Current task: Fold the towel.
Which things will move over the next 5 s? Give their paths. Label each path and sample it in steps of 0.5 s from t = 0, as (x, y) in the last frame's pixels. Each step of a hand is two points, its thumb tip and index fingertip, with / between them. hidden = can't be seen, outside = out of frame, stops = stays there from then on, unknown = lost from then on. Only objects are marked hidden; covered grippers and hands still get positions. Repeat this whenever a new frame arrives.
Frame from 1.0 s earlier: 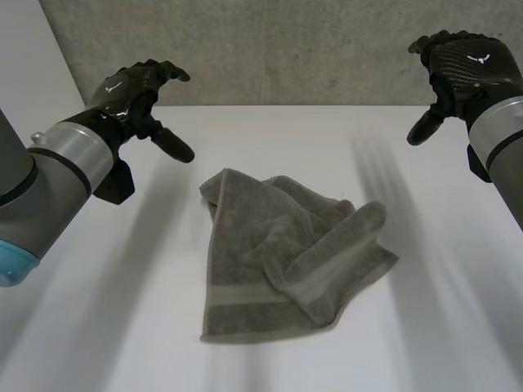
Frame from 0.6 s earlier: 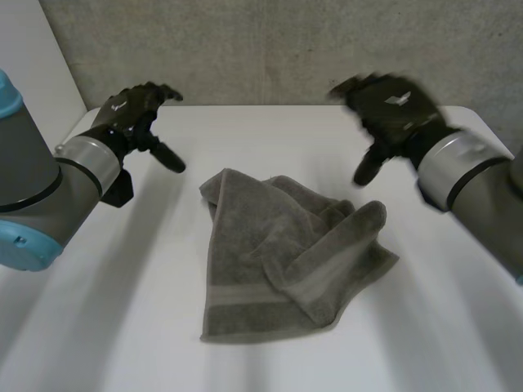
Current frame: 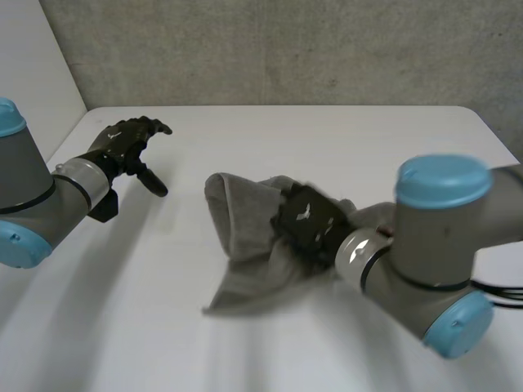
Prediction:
gray towel: (286, 238) (337, 234) (337, 234) (334, 226) (321, 200) (275, 63) (265, 131) (276, 213) (275, 209) (272, 211) (270, 211)
left robot hand: (165, 194)/(171, 132) (206, 216)/(219, 154) (230, 213)/(244, 163) (234, 196)/(243, 181) (208, 149)/(221, 133) outside (168, 136)/(172, 122) (180, 224)/(185, 211) (153, 200)/(156, 186) (162, 239)/(169, 210) (170, 270)/(180, 231)
right robot hand: (287, 247)/(274, 226) (377, 218)/(334, 160) (328, 252)/(306, 185) (338, 217)/(329, 198) (372, 134)/(360, 125) outside (365, 164)/(352, 139) (369, 260)/(358, 217) (375, 264)/(376, 233) (396, 221)/(388, 197) (414, 187)/(400, 169)

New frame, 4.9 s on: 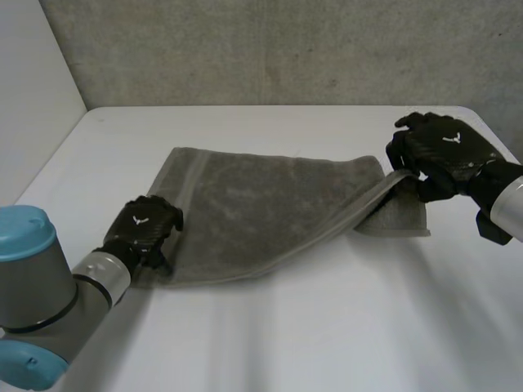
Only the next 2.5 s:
gray towel: (269, 212) (273, 208) (278, 204) (286, 194) (272, 161) (273, 56)
left robot hand: (169, 271)/(180, 229) (173, 267)/(182, 240) (164, 258)/(170, 242) (129, 207)/(134, 193) (98, 124)/(105, 107) outside
right robot hand: (413, 188)/(398, 169) (421, 181)/(409, 166) (429, 180)/(420, 168) (446, 168)/(439, 155) (451, 123)/(445, 108) outside

